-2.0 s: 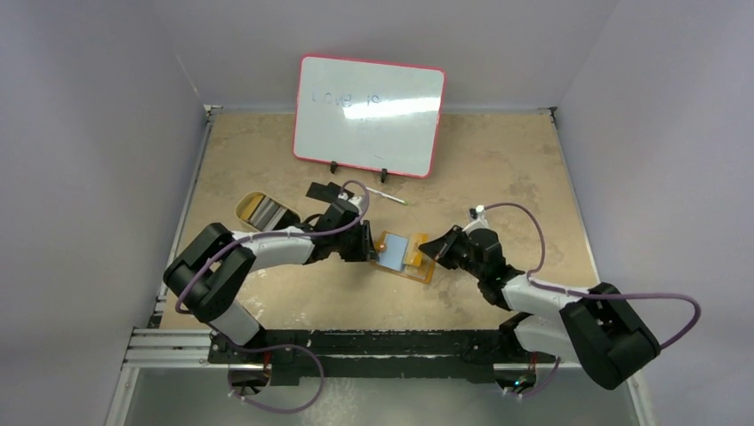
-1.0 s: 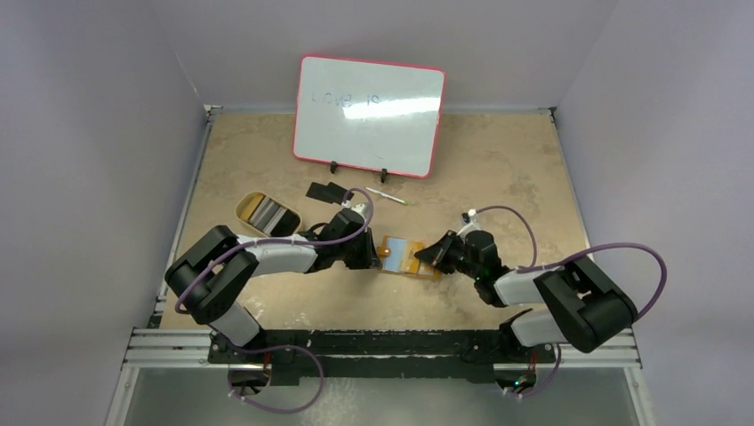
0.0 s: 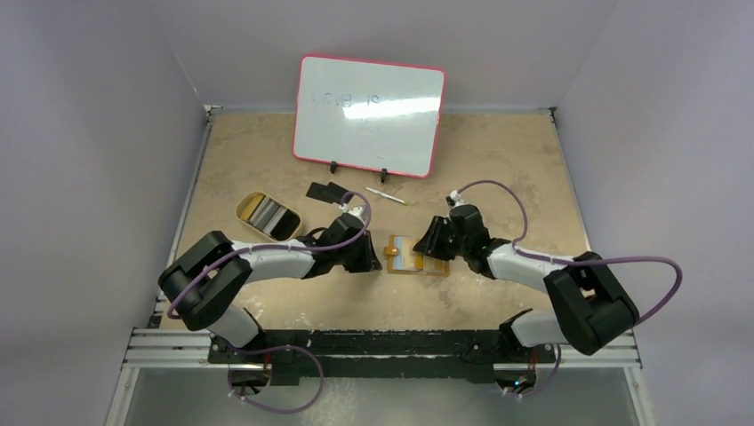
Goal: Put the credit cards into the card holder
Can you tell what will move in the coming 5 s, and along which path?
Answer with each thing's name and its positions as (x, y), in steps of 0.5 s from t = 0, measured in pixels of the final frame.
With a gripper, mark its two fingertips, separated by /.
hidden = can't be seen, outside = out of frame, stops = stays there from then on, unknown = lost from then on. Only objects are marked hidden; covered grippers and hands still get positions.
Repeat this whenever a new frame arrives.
gold credit card: (411, 254) (403, 256) (398, 259) stops
robot's left gripper: (378, 266)/(381, 266) (383, 261)/(386, 261) (383, 262)/(386, 262) (371, 259)/(376, 258) (376, 261)/(377, 261) (374, 261)/(376, 260) (337, 217)/(349, 216) (260, 202)/(277, 202) (243, 201)/(261, 202) (249, 205)/(267, 205) (255, 208)/(271, 209)
robot's right gripper: (415, 247)/(421, 249) (408, 248)/(413, 249) (401, 252)/(404, 253) (405, 248)/(409, 249) (402, 254)/(405, 255) (401, 253)/(404, 253) (403, 244)/(410, 245) stops

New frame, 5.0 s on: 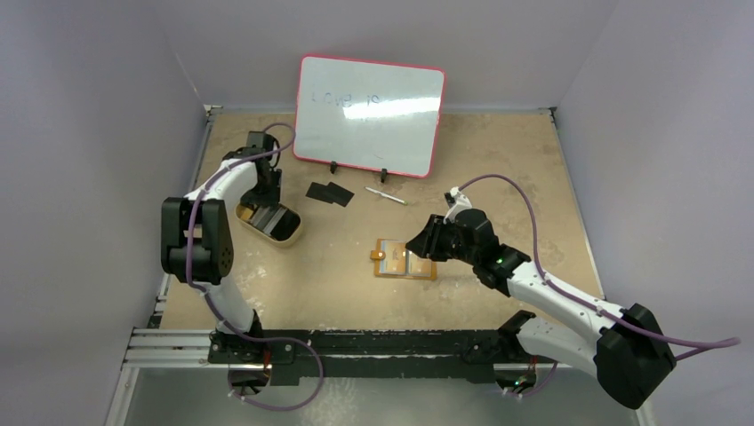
gold credit card: (251, 207) (252, 209) hidden hidden hidden hidden (311, 199) (313, 200) (313, 200) (313, 202) (326, 209)
robot's left gripper: (255, 208)/(271, 209) (260, 208)/(270, 208) (259, 203)/(261, 203) (249, 197)/(250, 197) (250, 186)/(251, 186) (285, 190)/(286, 189) (302, 197)/(303, 196) stops
robot's right gripper: (407, 245)/(414, 245) (408, 247)/(415, 247) (408, 246)/(415, 247) (408, 247)/(415, 248) (409, 245)/(416, 245) (399, 248)/(413, 250) (380, 260)/(404, 259) (384, 261)/(401, 260) (381, 262)/(404, 260) (382, 262)/(402, 260) (380, 264)/(398, 263)

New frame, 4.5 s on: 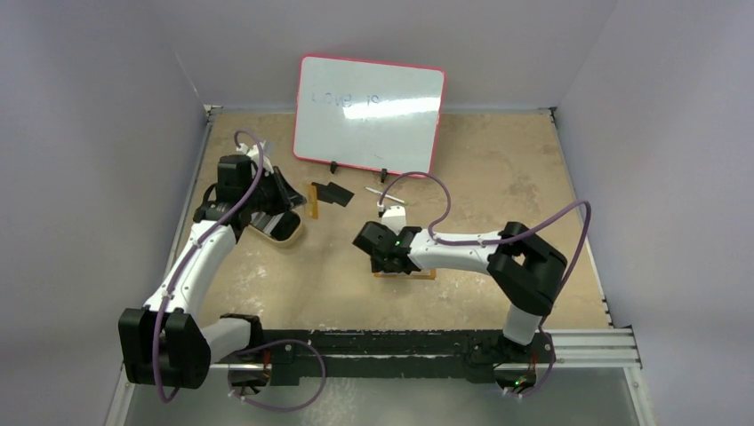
gold credit card: (312, 201) (325, 208) (339, 215) (352, 225) (365, 236) (377, 246) (385, 249) (393, 250) stops
robot's left gripper: (304, 200)/(305, 199) (304, 200)/(305, 200) (313, 204)/(314, 203) (348, 218)/(349, 217) (364, 233)/(365, 232) (375, 244)/(376, 244) (384, 249)/(385, 249) (392, 252)/(393, 251) (401, 255)/(402, 254) (392, 249)/(393, 249) (392, 244)/(393, 244)
robot's right gripper: (382, 262)/(402, 260) (380, 264)/(398, 263) (382, 258)/(398, 259) (382, 255)/(394, 257) (381, 253)/(392, 256) (383, 255)/(399, 259) (386, 253)/(407, 257) (394, 249)/(414, 253) (409, 241)/(426, 244) (420, 252)/(429, 254) (418, 251)/(425, 253)

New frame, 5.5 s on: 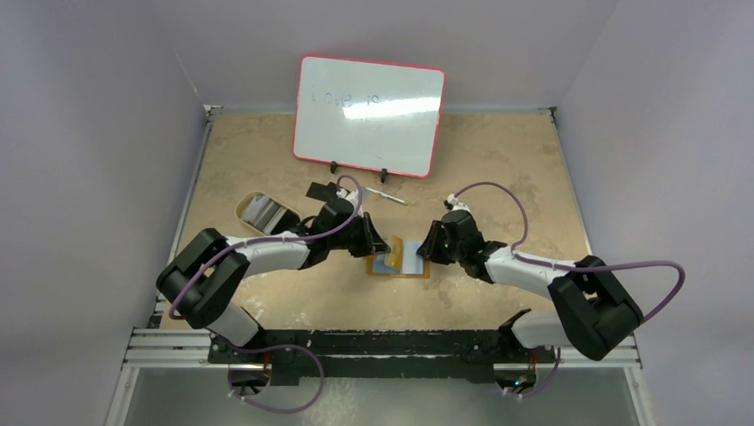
gold credit card: (394, 252) (392, 257) (396, 258) (398, 256) (399, 256) (403, 258) (406, 261) stops
robot's left gripper: (389, 249)/(390, 248) (387, 254)/(388, 254) (388, 255)/(389, 255) (391, 252)/(391, 252) (390, 256)/(391, 256) (394, 257)/(395, 257) (398, 259)/(403, 257) (391, 254)/(401, 252) (399, 258)/(409, 256) (397, 256)/(409, 254) (366, 242)/(383, 243)

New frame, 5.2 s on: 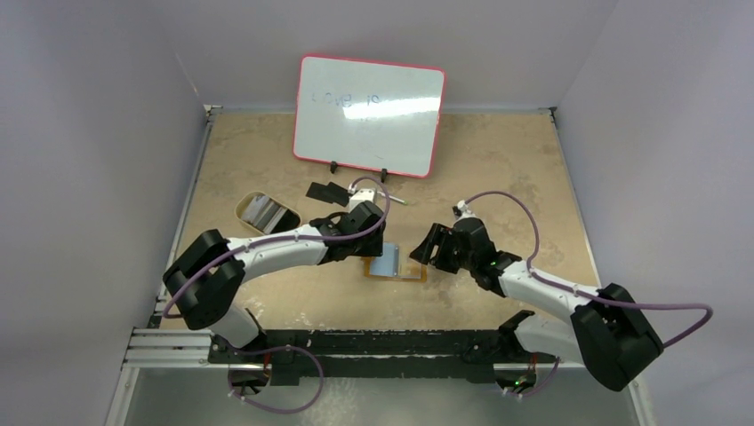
robot's left gripper: (361, 245)/(379, 246) (357, 253)/(374, 255) (351, 251)/(358, 252) (344, 247)/(356, 249) (342, 247)/(351, 248) (345, 251)/(347, 251) (363, 247)/(364, 248) (372, 259)/(374, 259) (390, 257)/(391, 257) stops
robot's right gripper: (411, 255)/(428, 260) (411, 256)/(428, 261) (412, 257)/(429, 262) (412, 258)/(429, 263) (411, 257)/(428, 261) (408, 255)/(425, 260) (401, 255)/(416, 261) (399, 248)/(411, 253) (396, 251)/(406, 255) (400, 250)/(404, 251) (399, 248)/(403, 249)

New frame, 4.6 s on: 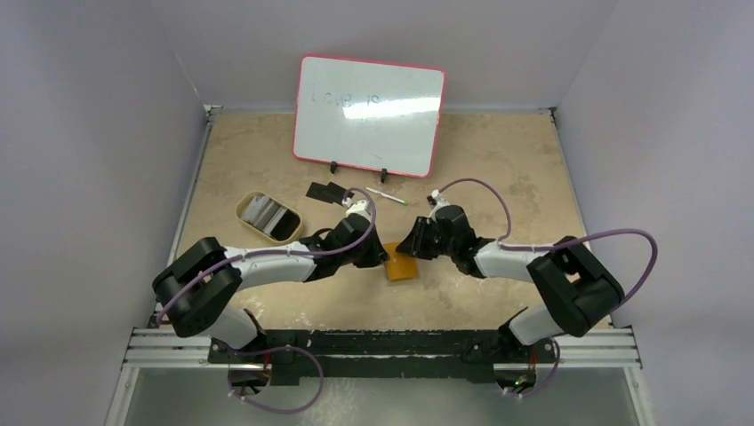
robot's left gripper: (388, 257)/(389, 257) (391, 255)/(396, 254) (392, 247)/(398, 247) (390, 249)/(393, 249) (390, 252)/(393, 252) (390, 252)/(393, 252) (390, 252)/(393, 252) (388, 255)/(390, 255) (385, 256)/(388, 255) (388, 251)/(391, 251) (399, 246)/(402, 246)

